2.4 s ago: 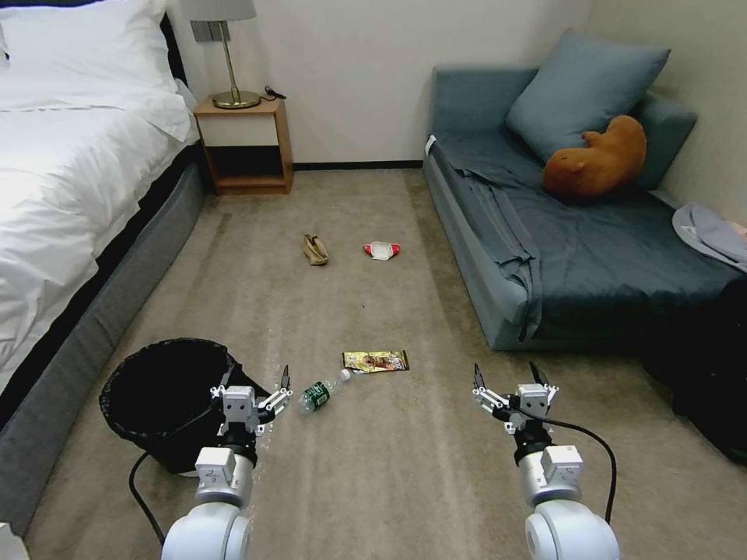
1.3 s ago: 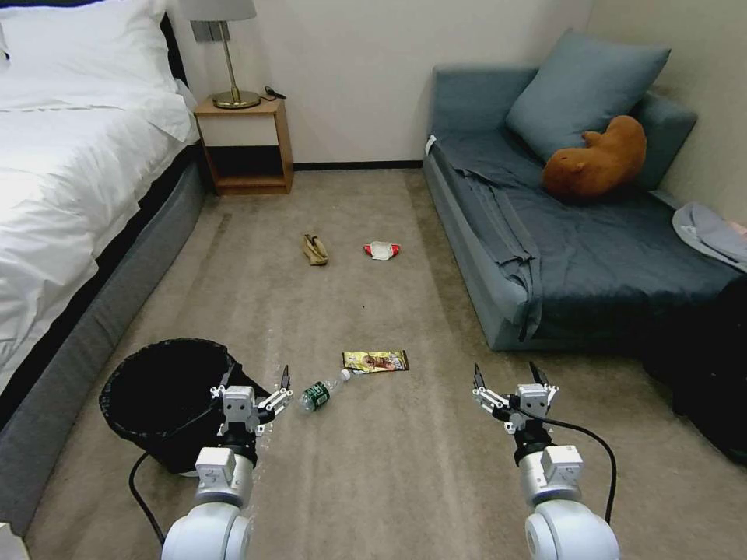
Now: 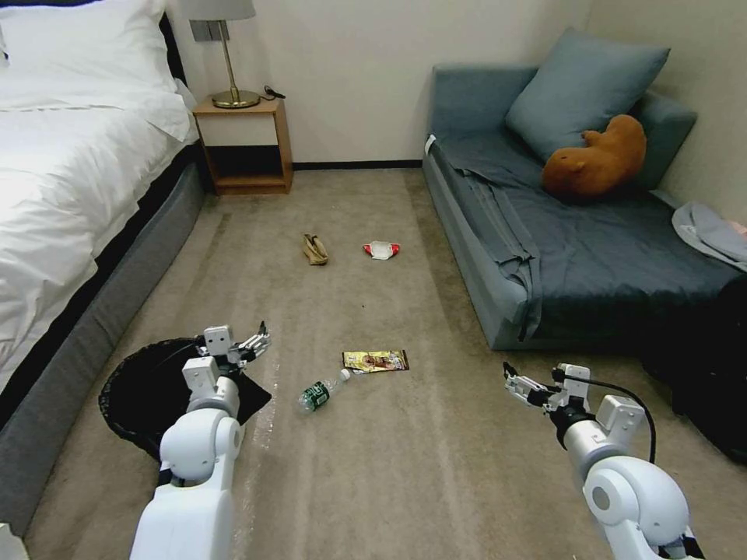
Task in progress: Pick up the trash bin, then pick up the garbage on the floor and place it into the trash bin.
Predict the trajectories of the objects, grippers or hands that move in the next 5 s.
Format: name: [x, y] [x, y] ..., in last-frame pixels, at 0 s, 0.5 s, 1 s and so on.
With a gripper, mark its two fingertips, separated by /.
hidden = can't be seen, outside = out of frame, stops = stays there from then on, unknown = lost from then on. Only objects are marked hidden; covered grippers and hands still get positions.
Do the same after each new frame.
trash bin with black liner: [183, 406] [183, 406] [183, 406] [183, 406] [183, 405] [183, 404] [179, 401] [167, 396] [155, 391] [149, 387] [150, 385]
robot's left gripper: [215, 333]/[262, 327] [141, 358]/[196, 350] [72, 381]/[134, 373] [78, 393]/[137, 385] [86, 402]/[139, 395] [105, 401]/[127, 398] [101, 398]/[111, 397] [100, 378]/[105, 377] [87, 359]/[91, 359] stops
robot's right gripper: [554, 376]/[507, 366] [550, 377]/[502, 368] [541, 378]/[494, 369] [539, 378]/[492, 369] [536, 377]/[490, 368] [536, 375]/[490, 366] [537, 378]/[490, 369] [527, 379]/[481, 371] [523, 378]/[476, 372] stops

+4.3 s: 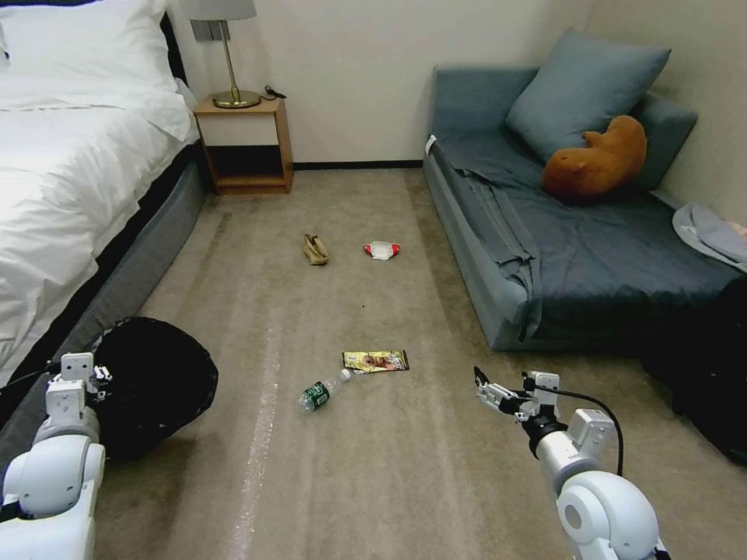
plastic bottle with green label: [323, 392] [323, 394] [322, 396] [322, 401] [321, 411] [320, 423] [318, 439] [317, 456] [314, 474] [312, 493] [310, 515]
yellow snack wrapper: [375, 362] [375, 363] [375, 365] [375, 370] [377, 379] [377, 388] [378, 401] [378, 416] [378, 429] [378, 446] [378, 463]
robot's right gripper: [524, 376]/[477, 371] [520, 377]/[474, 372] [518, 379]/[472, 375] [519, 379]/[472, 374] [518, 381]/[471, 376] [517, 383]/[471, 378] [515, 384]/[468, 379] [508, 386]/[462, 383] [500, 390]/[455, 388] [479, 400]/[435, 401] [448, 410]/[406, 420]

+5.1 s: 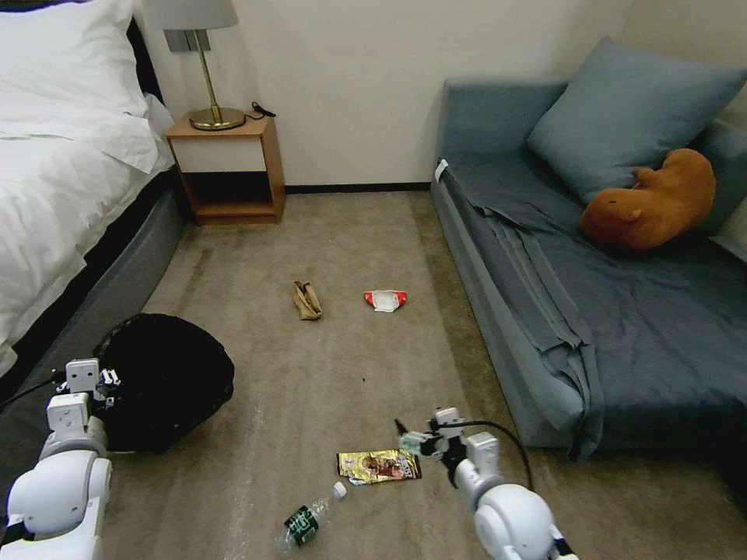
trash bin with black liner: [162, 383] [168, 381] [173, 380] [179, 379] [173, 377] [165, 372] [168, 372] [170, 375] [175, 377] [181, 378] [187, 379]
plastic bottle with green label: [309, 519] [309, 521] [309, 522] [309, 524] [309, 524] [309, 526] [307, 522] [307, 521] [299, 475] [289, 419] [280, 362]
robot's left gripper: [99, 360]/[103, 360] [99, 364]/[103, 363] [105, 365]/[108, 365] [120, 355]/[124, 354] [115, 352]/[119, 352] [103, 346]/[106, 346] [108, 348]/[112, 348] [109, 351]/[112, 351] [112, 355]/[116, 355] [117, 358]/[120, 358] [125, 355]/[129, 354]
robot's right gripper: [436, 412]/[395, 424] [364, 427]/[328, 455] [330, 458]/[310, 505] [323, 475]/[310, 524] [309, 464]/[293, 514] [312, 478]/[301, 532] [306, 487]/[302, 541] [314, 492]/[311, 543] [318, 500]/[315, 525] [324, 444]/[321, 454] [303, 352]/[299, 362]

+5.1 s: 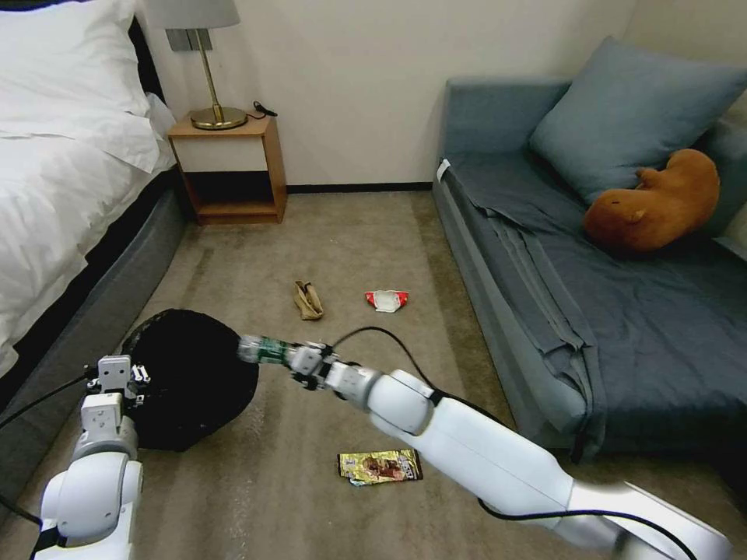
trash bin with black liner: [188, 379] [202, 380] [216, 381] [218, 381] [211, 382] [194, 385] [177, 389] [169, 392] [179, 391] [188, 393] [185, 390]
plastic bottle with green label: [278, 351] [247, 347] [216, 343] [212, 346] [204, 360] [178, 383] [153, 407] [143, 416] [152, 415] [161, 415] [159, 412]
robot's left gripper: [129, 354]/[132, 354] [162, 350]/[165, 350] [168, 351]/[171, 351] [167, 351]/[170, 351] [157, 356]/[160, 356] [135, 358]/[139, 358] [116, 360]/[120, 360] [107, 364]/[111, 364] [119, 365]/[123, 364] [132, 365]/[135, 364] [129, 361]/[132, 361]
robot's right gripper: [286, 348]/[281, 358] [203, 356]/[195, 366] [213, 348]/[205, 357] [235, 352]/[227, 362] [246, 351]/[220, 384] [296, 346]/[268, 385] [363, 388]/[346, 425] [394, 424]/[379, 464] [411, 440]/[398, 483] [409, 440]/[396, 481] [396, 440]/[382, 480]

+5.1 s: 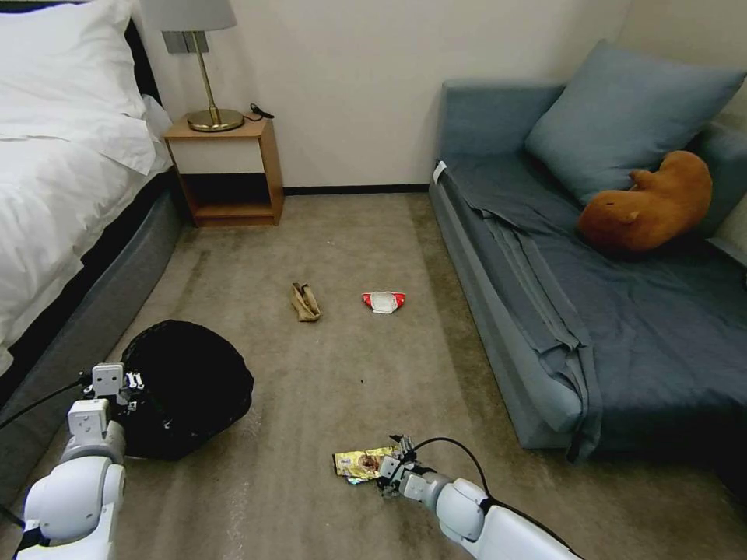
trash bin with black liner: [184, 390] [184, 388] [187, 388] [191, 385] [209, 384] [225, 380] [224, 378] [223, 377] [211, 383] [210, 391] [206, 392]
plastic bottle with green label: [159, 411] [159, 411] [161, 409] [168, 407] [192, 410] [215, 412] [215, 410] [216, 408] [203, 412] [202, 420] [198, 421]
yellow snack wrapper: [373, 463] [373, 455] [381, 447] [381, 420] [313, 329] [239, 336] [228, 355] [217, 374] [205, 383] [204, 390] [201, 391]
robot's left gripper: [127, 362]/[131, 362] [127, 362]/[131, 362] [129, 362]/[132, 362] [133, 359]/[136, 359] [151, 358]/[154, 358] [172, 354]/[175, 354] [176, 350]/[179, 350] [170, 352]/[173, 352] [159, 362]/[162, 361] [153, 368]/[156, 368] [147, 373]/[150, 372]
robot's right gripper: [394, 440]/[379, 479] [389, 445]/[379, 471] [392, 456]/[390, 462] [391, 424]/[391, 424] [327, 322]/[327, 322] [236, 340]/[236, 340] [239, 358]/[234, 363] [279, 327]/[254, 348] [416, 319]/[381, 333] [444, 349]/[407, 357] [437, 354]/[400, 362]

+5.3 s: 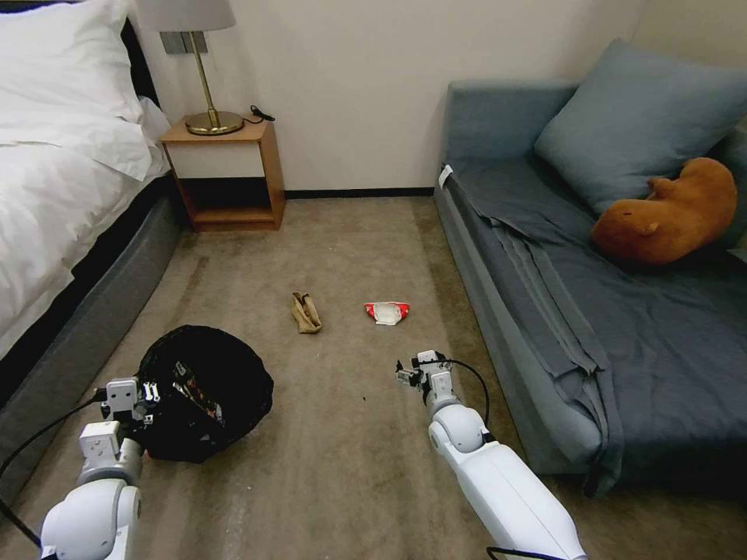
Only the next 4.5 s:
trash bin with black liner: [203, 393] [195, 392] [186, 395] [185, 396] [185, 397] stops
plastic bottle with green label: [195, 422] [187, 421] [178, 423] [176, 424] [177, 425] stops
yellow snack wrapper: [198, 392] [190, 391] [180, 393] [179, 394] [179, 394] stops
robot's left gripper: [146, 370]/[149, 370] [138, 368]/[142, 368] [127, 371]/[130, 370] [124, 372]/[128, 371] [129, 372]/[132, 372] [125, 373]/[129, 373] [127, 374]/[130, 374] stops
robot's right gripper: [436, 354]/[400, 362] [433, 353]/[397, 362] [431, 353]/[395, 362] [433, 357]/[397, 366] [435, 358]/[399, 366] [432, 360]/[395, 369] [429, 362]/[393, 372] [417, 374]/[382, 388] [376, 359]/[345, 384] [366, 394]/[344, 429]

